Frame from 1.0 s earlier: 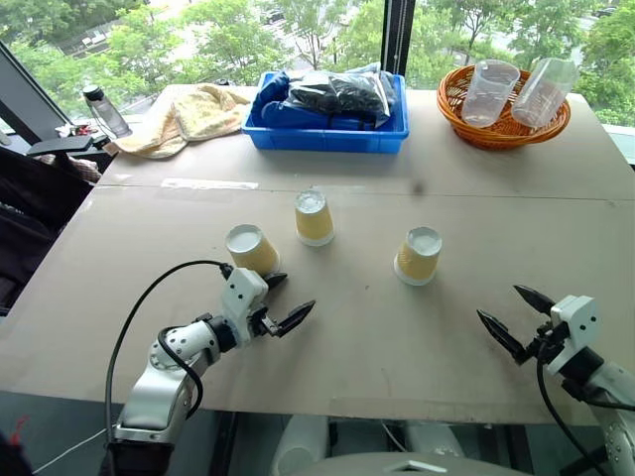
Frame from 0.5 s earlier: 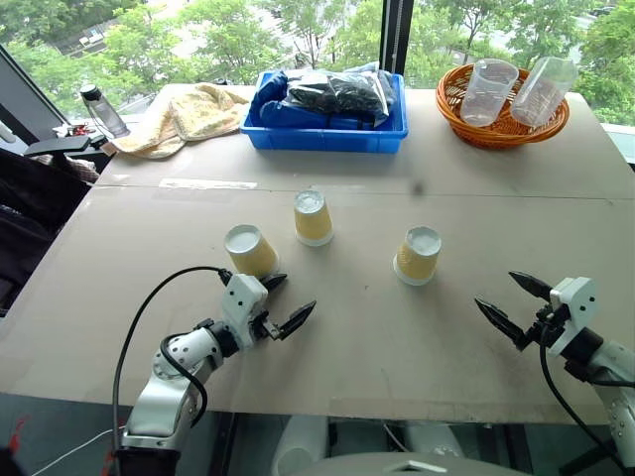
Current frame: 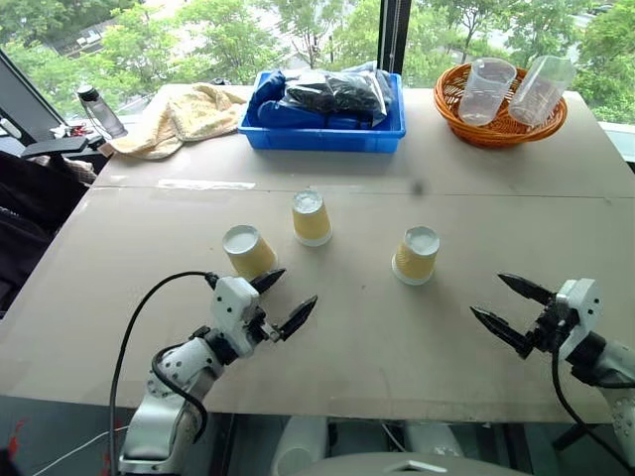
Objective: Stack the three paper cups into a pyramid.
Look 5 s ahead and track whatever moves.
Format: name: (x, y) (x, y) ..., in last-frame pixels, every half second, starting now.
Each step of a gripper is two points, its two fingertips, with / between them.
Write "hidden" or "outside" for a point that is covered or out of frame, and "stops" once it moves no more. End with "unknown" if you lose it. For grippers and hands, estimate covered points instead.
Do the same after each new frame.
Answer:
yellow paper cup: (254, 250) (254, 250) (254, 250) (256, 248) (347, 281) (381, 319) stops
yellow paper cup: (419, 256) (419, 256) (419, 256) (419, 256) (419, 256) (419, 256) (419, 256) (419, 256) (419, 256) (416, 256) (462, 309)
left gripper: (286, 269)/(317, 296) (208, 246)/(260, 246) (221, 227)/(269, 232) (232, 236)/(270, 239) (332, 259)/(360, 280) (378, 288)/(397, 329) (334, 258)/(358, 306) (292, 238)/(317, 290) (296, 252)/(312, 314) (303, 258)/(317, 321) (314, 266)/(321, 332)
right gripper: (497, 274)/(469, 306) (482, 264)/(464, 312) (484, 266)/(465, 314) (485, 269)/(465, 315) (500, 287)/(483, 335) (513, 309)/(495, 361) (478, 267)/(455, 308) (443, 231)/(417, 264) (435, 230)/(408, 262) (433, 241)/(417, 259) (486, 295)/(467, 317)

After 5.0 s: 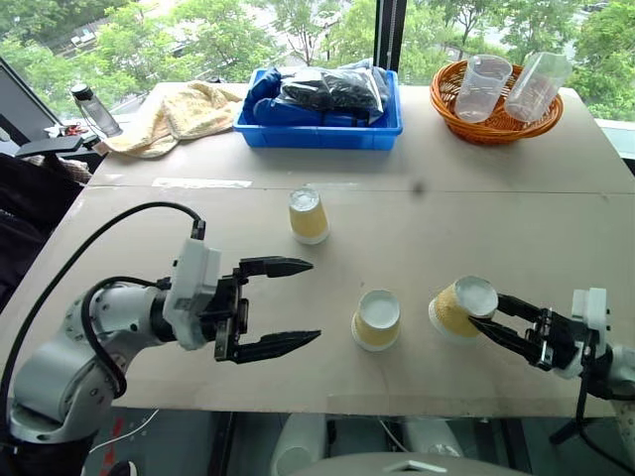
yellow paper cup: (462, 309) (437, 330) (428, 337) (434, 341) stops
yellow paper cup: (316, 216) (316, 216) (316, 216) (316, 216) (316, 216) (316, 216) (320, 211) (328, 215) (349, 215) (403, 277) (428, 307)
left gripper: (314, 266)/(321, 332) (312, 272)/(317, 337) (314, 275)/(319, 341) (291, 242)/(314, 288) (269, 199)/(309, 216) (296, 190)/(331, 207) (312, 188)/(348, 202) (317, 194)/(349, 203) (339, 181)/(376, 213) (434, 249)/(432, 297) (460, 287)/(452, 335)
right gripper: (486, 295)/(467, 317) (459, 313)/(443, 341) (446, 316)/(432, 348) (480, 291)/(469, 349) (487, 242)/(471, 296) (487, 244)/(468, 297) (487, 246)/(467, 297) (490, 248)/(469, 297) (511, 245)/(495, 298) (534, 282)/(526, 345) (537, 302)/(530, 374)

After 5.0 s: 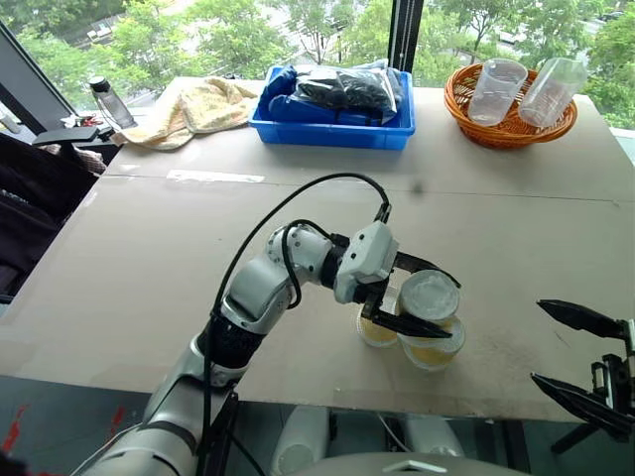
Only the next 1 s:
left gripper: (460, 287)/(452, 335) (449, 276)/(437, 344) (422, 252)/(419, 317)
right gripper: (537, 302)/(530, 374) (538, 297)/(530, 368) (535, 286)/(528, 355)

